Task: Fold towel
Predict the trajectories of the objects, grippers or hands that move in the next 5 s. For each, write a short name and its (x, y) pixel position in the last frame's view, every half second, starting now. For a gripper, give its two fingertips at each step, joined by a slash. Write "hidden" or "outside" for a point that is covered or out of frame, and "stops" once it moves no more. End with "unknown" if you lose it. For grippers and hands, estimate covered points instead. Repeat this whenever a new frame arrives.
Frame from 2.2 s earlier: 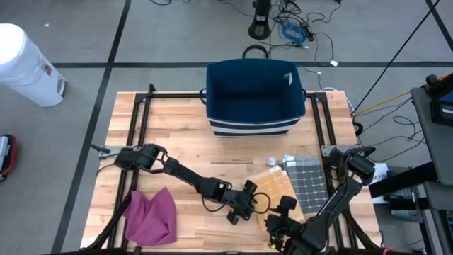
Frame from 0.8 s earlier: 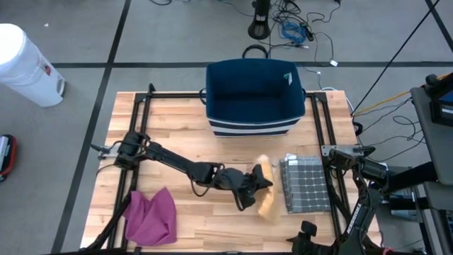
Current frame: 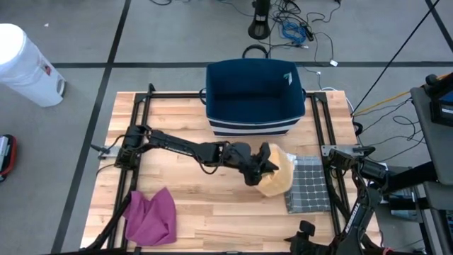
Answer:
orange checkered towel: (275, 171) (273, 184) (271, 187) (269, 189) (264, 182) (259, 169) (255, 160) (252, 154) stops
grey checkered towel: (306, 184) (306, 184) (306, 184) (306, 184) (306, 184) (297, 188) (288, 191) (283, 193) (283, 193) (264, 195) (264, 195)
robot's left gripper: (278, 169)/(278, 169) (276, 174)/(276, 175) (268, 175)/(268, 175) (268, 177)/(268, 177) (268, 175)/(267, 175) (264, 164)/(264, 164) (260, 148)/(260, 148) (258, 145)/(258, 145) stops
robot's right gripper: (282, 251)/(285, 240) (278, 246)/(280, 235) (275, 236)/(278, 226) (290, 217)/(296, 209) (298, 207)/(306, 201) (289, 206)/(296, 200) (255, 214)/(259, 205) (274, 214)/(278, 206) (282, 221)/(286, 215) (257, 213)/(261, 207) (245, 214)/(247, 207)

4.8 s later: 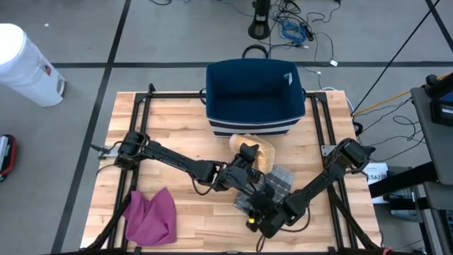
orange checkered towel: (253, 154) (253, 154) (254, 157) (255, 157) (255, 158) (256, 160) (262, 164) (268, 168) (273, 168) (280, 186) (279, 200)
robot's left gripper: (259, 144)/(259, 145) (259, 144)/(259, 144) (261, 149)/(261, 149) (260, 150)/(260, 150) (260, 152)/(260, 152) (261, 154)/(260, 154) (263, 154)/(263, 154) (269, 164)/(269, 164) (275, 156)/(275, 156) (279, 172)/(279, 172) (279, 188)/(279, 188)
robot's right gripper: (243, 207)/(246, 200) (263, 201)/(267, 194) (256, 193)/(261, 186) (255, 181)/(261, 175) (266, 174)/(271, 169) (271, 175)/(271, 174) (276, 175)/(276, 175) (287, 181)/(287, 181) (292, 181)/(292, 181) (295, 202)/(295, 202) (290, 222)/(290, 221)

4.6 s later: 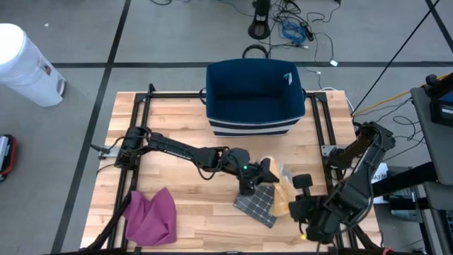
orange checkered towel: (281, 190) (279, 202) (276, 215) (268, 216) (264, 216) (243, 220) stops
robot's left gripper: (279, 177)/(279, 177) (278, 190)/(278, 190) (280, 189)/(279, 189) (283, 176)/(281, 178) (280, 160)/(279, 162) (263, 138)/(263, 141) (246, 150)/(246, 153) (237, 165)/(236, 168) (229, 180)/(228, 183) (226, 187)/(225, 190) (228, 186)/(230, 192)
robot's right gripper: (294, 209)/(294, 209) (288, 225)/(288, 225) (283, 227)/(283, 227) (274, 222)/(274, 222) (266, 225)/(266, 224) (260, 232)/(254, 222) (261, 223)/(259, 212) (262, 212)/(262, 202) (260, 210)/(260, 200) (259, 207)/(259, 198) (258, 206)/(258, 197)

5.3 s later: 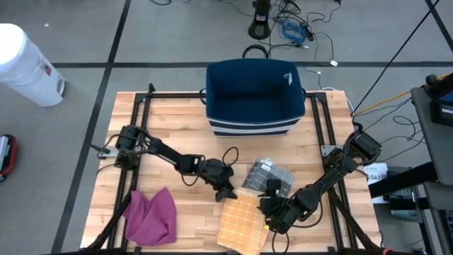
orange checkered towel: (243, 220) (243, 221) (244, 223) (244, 223) (244, 224) (244, 223) (246, 217) (260, 205) (264, 194) stops
robot's left gripper: (236, 193)/(237, 198) (236, 196)/(236, 198) (239, 199)/(239, 199) (238, 202)/(238, 202) (243, 203)/(243, 203) (243, 199)/(243, 199) (248, 189)/(248, 189) (258, 176)/(258, 176) (260, 165)/(260, 166) (258, 168)/(257, 170) (259, 158)/(257, 164)
robot's right gripper: (257, 206)/(258, 196) (257, 204)/(258, 195) (262, 202)/(265, 193) (260, 203)/(262, 194) (259, 202)/(261, 192) (258, 209)/(258, 202) (264, 210)/(264, 210) (277, 195)/(277, 194) (283, 179)/(283, 178) (281, 188)/(285, 177) (285, 188)/(289, 178)

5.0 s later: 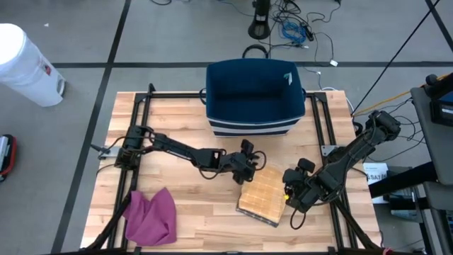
orange checkered towel: (263, 194) (265, 191) (265, 190) (266, 189) (267, 189) (270, 189) (273, 190) (280, 189) (289, 186) (295, 186) (295, 186)
grey checkered towel: (264, 195) (264, 195) (264, 195) (264, 195) (265, 195) (269, 194) (273, 194) (280, 192) (289, 189) (295, 188) (295, 188)
robot's left gripper: (259, 158)/(257, 164) (262, 157)/(260, 163) (262, 194)/(258, 201) (244, 207)/(238, 213) (236, 209)/(230, 216) (232, 210)/(226, 217) (233, 206)/(228, 213) (235, 202)/(230, 208) (234, 201)/(229, 208) (232, 202)/(227, 208) (203, 207)/(198, 214)
robot's right gripper: (285, 188)/(289, 178) (277, 190)/(279, 179) (268, 197)/(268, 185) (255, 207)/(253, 196) (248, 207)/(245, 197) (246, 210)/(242, 200) (254, 208)/(250, 198) (267, 207)/(263, 198) (279, 207)/(276, 198) (275, 213)/(270, 203) (264, 212)/(260, 201)

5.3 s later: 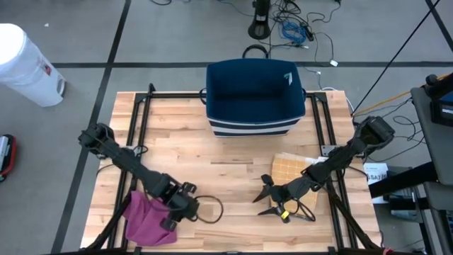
purple towel: (151, 219) (151, 219) (151, 219) (151, 219) (151, 219) (151, 219) (151, 219) (151, 219) (151, 219) (156, 216) (163, 212)
robot's left gripper: (188, 210)/(183, 217) (188, 209)/(184, 217) (188, 209)/(184, 217) (188, 209)/(184, 217) (188, 209)/(184, 217) (198, 219)/(194, 227) (193, 209)/(191, 217) (175, 209)/(173, 217) (170, 207)/(169, 213) (183, 211)/(183, 211) (218, 190)/(218, 190)
robot's right gripper: (258, 214)/(253, 203) (247, 215)/(243, 204) (239, 214)/(235, 203) (238, 215)/(234, 204) (239, 218)/(235, 206) (239, 218)/(235, 206) (239, 217)/(235, 206) (241, 220)/(237, 208) (240, 217)/(237, 206) (241, 218)/(237, 206) (245, 224)/(242, 213)

